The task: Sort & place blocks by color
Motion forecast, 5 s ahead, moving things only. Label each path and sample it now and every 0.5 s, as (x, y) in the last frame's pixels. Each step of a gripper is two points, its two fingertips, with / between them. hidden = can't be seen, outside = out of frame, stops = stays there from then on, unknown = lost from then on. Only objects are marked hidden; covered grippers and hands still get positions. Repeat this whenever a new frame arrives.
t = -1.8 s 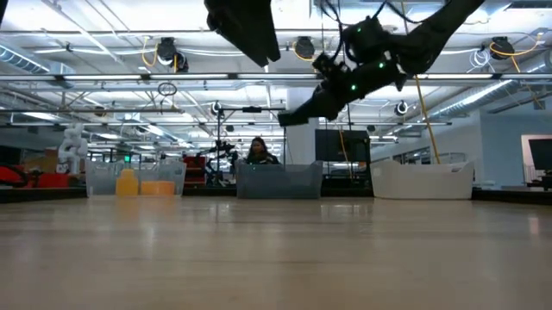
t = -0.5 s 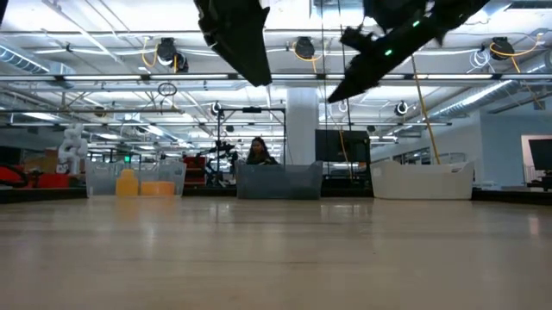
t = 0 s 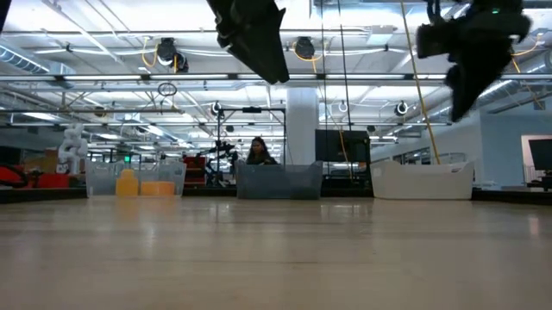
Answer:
yellow block: hidden hidden hidden hidden hidden (447, 114) (373, 52) (355, 43) (346, 50) (335, 68) (296, 99)
robot's left gripper: (276, 83)/(287, 82) (278, 82)/(287, 82) (278, 83)/(287, 82) (278, 82)/(287, 82) (278, 83)/(288, 82) (303, 62)/(309, 63) (339, 23)/(334, 30) (363, 6)/(356, 10) (351, 42)/(340, 47) (336, 55)/(331, 60) (288, 93)/(282, 99)
robot's right gripper: (455, 112)/(449, 119) outside outside outside outside (416, 96)/(407, 105) (361, 26)/(350, 42) (346, 28)/(335, 45) (343, 28)/(330, 46) (344, 30)/(331, 50) (338, 32)/(323, 55)

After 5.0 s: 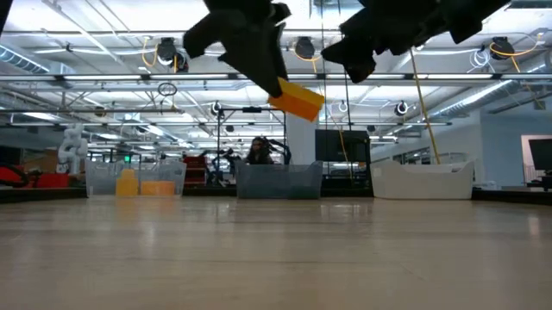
yellow block: (296, 99) (225, 123) (184, 135) (167, 154) (157, 178) (153, 182) (150, 186) stops
robot's left gripper: (288, 93)/(282, 99) (222, 114)/(222, 121) (181, 131)/(184, 136) (161, 139)/(165, 144) (159, 143)/(169, 151) (154, 139)/(159, 142) (149, 126)/(133, 122) (63, 99)/(1, 80) outside outside outside
robot's right gripper: (338, 32)/(323, 55) (357, 16)/(337, 46) (394, 34)/(364, 64) (396, 40)/(367, 70) (399, 46)/(370, 75) (407, 59)/(377, 87) (417, 73)/(385, 97) (404, 77)/(377, 101) (462, 39)/(417, 77) (496, 15)/(438, 61) (493, 17)/(436, 63)

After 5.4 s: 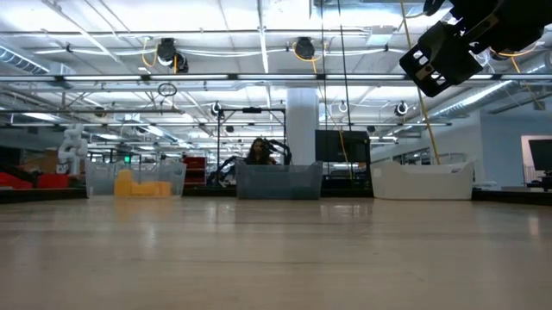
green block: hidden hidden hidden hidden (221, 141) (260, 137) (258, 152) (257, 161) (258, 163) hidden hidden
robot's left gripper: outside outside outside (57, 170)/(58, 168) (253, 134)/(263, 131) (263, 128)/(272, 126) (259, 153)/(267, 153) (259, 167)/(270, 166) (258, 166)/(272, 166) (257, 166)/(274, 166) (261, 139)/(275, 137)
robot's right gripper: (493, 17)/(436, 62) (494, 17)/(437, 63) (498, 15)/(439, 62) (500, 22)/(442, 67) (501, 22)/(441, 65) (498, 20)/(438, 63) (471, 38)/(418, 70) (403, 68)/(373, 89) (399, 70)/(371, 91) (400, 70)/(371, 91) (406, 93)/(380, 111)

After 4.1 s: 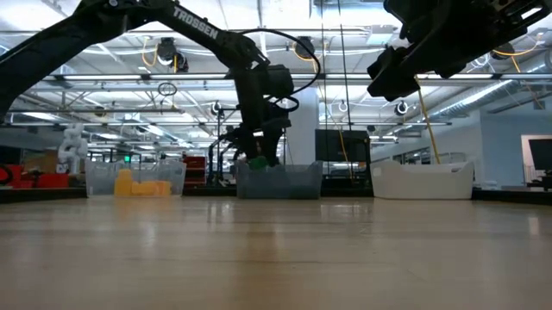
robot's left gripper: (257, 166)/(272, 166) (257, 166)/(274, 166) (271, 125)/(282, 121) (320, 93)/(326, 86) (318, 49)/(324, 33) (305, 53)/(310, 36) (305, 46)/(310, 25) (303, 43)/(307, 21) (303, 43)/(307, 22) (301, 47)/(305, 27) (300, 50)/(305, 30)
robot's right gripper: (399, 70)/(371, 91) (400, 71)/(371, 91) (409, 101)/(384, 119) (474, 107)/(437, 138) outside/(507, 144) outside outside outside outside outside outside

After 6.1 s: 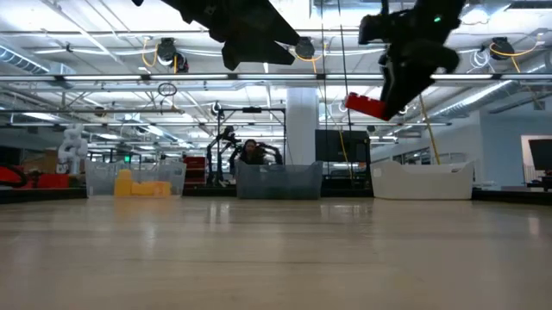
red block: (367, 106) (375, 128) (411, 152) (421, 164) hidden hidden hidden hidden hidden hidden hidden
robot's right gripper: (388, 121)/(384, 118) (386, 134)/(387, 131) (421, 154)/(425, 152) (434, 169)/(437, 166) (427, 166)/(433, 159) (448, 122)/(447, 128) (545, 82)/(505, 110) outside outside outside outside

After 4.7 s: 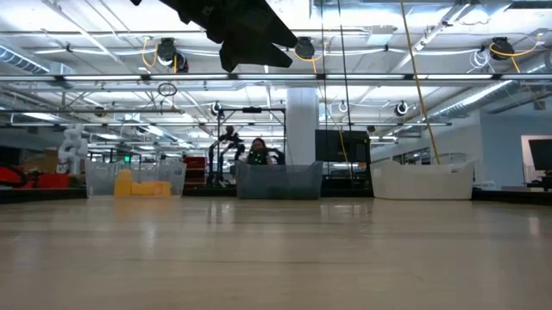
green block: hidden hidden (505, 162) (401, 133) (315, 118) (295, 141) (292, 151) hidden hidden hidden hidden
robot's left gripper: (292, 63)/(296, 44) (292, 63)/(296, 44) (292, 63)/(296, 44) (284, 75)/(287, 58) (275, 86)/(277, 72) (276, 88)/(278, 75) (276, 88)/(278, 75) (275, 88)/(278, 74) (277, 86)/(282, 76) (290, 69)/(297, 58) (269, 44)/(271, 37)
robot's right gripper: outside outside outside (397, 138)/(387, 134) (312, 98)/(311, 96) (296, 137)/(297, 135) (294, 150)/(295, 147) (286, 141)/(292, 138) (312, 99)/(315, 102) (378, 73)/(374, 82) (412, 53)/(405, 61)

